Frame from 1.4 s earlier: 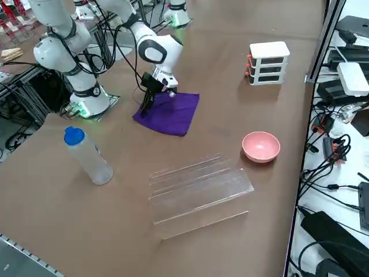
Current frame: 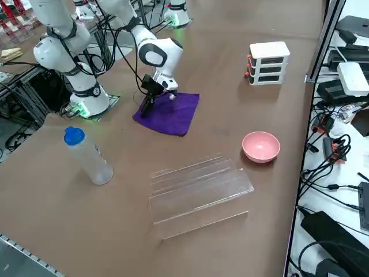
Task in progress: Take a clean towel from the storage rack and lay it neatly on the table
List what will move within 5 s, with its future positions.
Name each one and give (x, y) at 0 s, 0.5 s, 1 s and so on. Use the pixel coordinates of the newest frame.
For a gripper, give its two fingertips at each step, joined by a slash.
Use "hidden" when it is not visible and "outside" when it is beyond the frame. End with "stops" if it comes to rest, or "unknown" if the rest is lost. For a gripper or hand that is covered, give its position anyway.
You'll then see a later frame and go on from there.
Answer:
gripper: (142, 116)/(143, 112) (142, 116)/(142, 113) (142, 115)/(142, 114) (142, 115)/(142, 114) (141, 114)/(141, 114) (137, 116)/(138, 116) (124, 130)/(125, 129) (117, 134)/(123, 128) (140, 119)/(152, 110) (163, 81)/(178, 71) (173, 55)/(187, 42)

